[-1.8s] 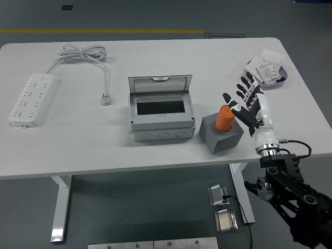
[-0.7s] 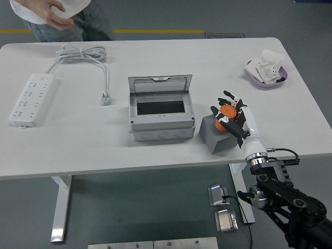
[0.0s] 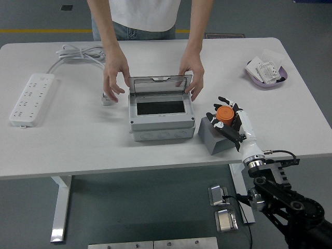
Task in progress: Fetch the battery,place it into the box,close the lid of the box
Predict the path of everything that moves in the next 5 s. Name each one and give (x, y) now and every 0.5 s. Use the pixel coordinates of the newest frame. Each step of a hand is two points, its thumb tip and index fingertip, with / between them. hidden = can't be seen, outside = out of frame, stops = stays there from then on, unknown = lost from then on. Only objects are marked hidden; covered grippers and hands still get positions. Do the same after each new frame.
orange cylindrical battery: (224, 119) (224, 119) (226, 120) (225, 121) (225, 119) (221, 99) (187, 89) (172, 87) (166, 88) (165, 97) (165, 107)
black and white robot hand: (208, 114)/(219, 98) (210, 115)/(219, 98) (216, 118)/(220, 98) (215, 118)/(216, 102) (213, 114)/(212, 103) (207, 95)/(206, 86) (174, 90)/(170, 83) (160, 92)/(156, 86) (155, 97)/(151, 89) (150, 103)/(149, 90) (143, 102)/(149, 81)
human hand on the left: (129, 86)/(124, 92) (139, 86)/(131, 90) (141, 87)/(134, 91) (141, 87)/(133, 92) (141, 86)/(133, 91) (141, 86)/(134, 90) (141, 86)/(134, 90) (141, 86)/(134, 90) (141, 86)/(134, 90) (142, 86)/(133, 93) (143, 85)/(131, 93)
human hand on the right: (177, 86)/(186, 92) (177, 84)/(186, 88) (179, 84)/(187, 88) (178, 84)/(187, 88) (178, 84)/(187, 88) (179, 83)/(189, 91) (180, 84)/(191, 92) (182, 83)/(194, 91) (183, 83)/(195, 90) (183, 83)/(194, 90) (182, 84)/(193, 93)

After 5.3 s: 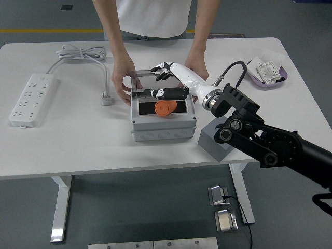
orange cylindrical battery: (165, 107) (160, 107) (153, 108) (151, 109) (147, 109) stops
transparent box lid: (161, 82) (161, 82) (161, 82) (161, 82) (161, 82) (161, 83) (160, 87) (161, 91) (161, 96) (162, 103) (162, 104)
black and white robot hand: (144, 92)/(151, 70) (142, 67)/(150, 47) (144, 60)/(152, 43) (148, 60)/(155, 46) (157, 61)/(164, 51) (157, 67)/(165, 61) (154, 85)/(161, 75) (150, 96)/(156, 84) (148, 105)/(155, 91) (152, 107)/(159, 92) (172, 79)/(177, 62)
human hand on the left: (142, 88)/(130, 90) (142, 88)/(131, 90) (142, 88)/(131, 90) (142, 88)/(131, 89) (142, 88)/(131, 88) (142, 88)/(131, 87) (139, 86)/(130, 87) (140, 87)/(132, 87) (141, 88)/(134, 87) (135, 79)/(130, 82) (116, 47)/(114, 66)
human hand on the right: (180, 86)/(193, 95) (182, 91)/(185, 100) (184, 92)/(181, 103) (182, 80)/(191, 86) (181, 86)/(190, 87) (181, 86)/(191, 91) (182, 84)/(194, 90) (182, 85)/(193, 90) (181, 85)/(193, 91) (179, 83)/(191, 90) (177, 71)/(188, 81)

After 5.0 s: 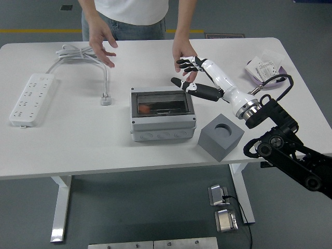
black and white robot hand: (172, 79)/(177, 62) (281, 73)/(274, 47) (318, 76)/(311, 55) (320, 81)/(319, 60) (316, 81)/(318, 59) (319, 80)/(319, 58) (326, 79)/(324, 58) (326, 75)/(329, 50) (325, 73)/(330, 47) (328, 74)/(330, 50) (330, 74)/(330, 50)
human hand on the left: (116, 47)/(114, 66) (80, 26)/(77, 34) outside outside outside outside outside outside outside outside outside

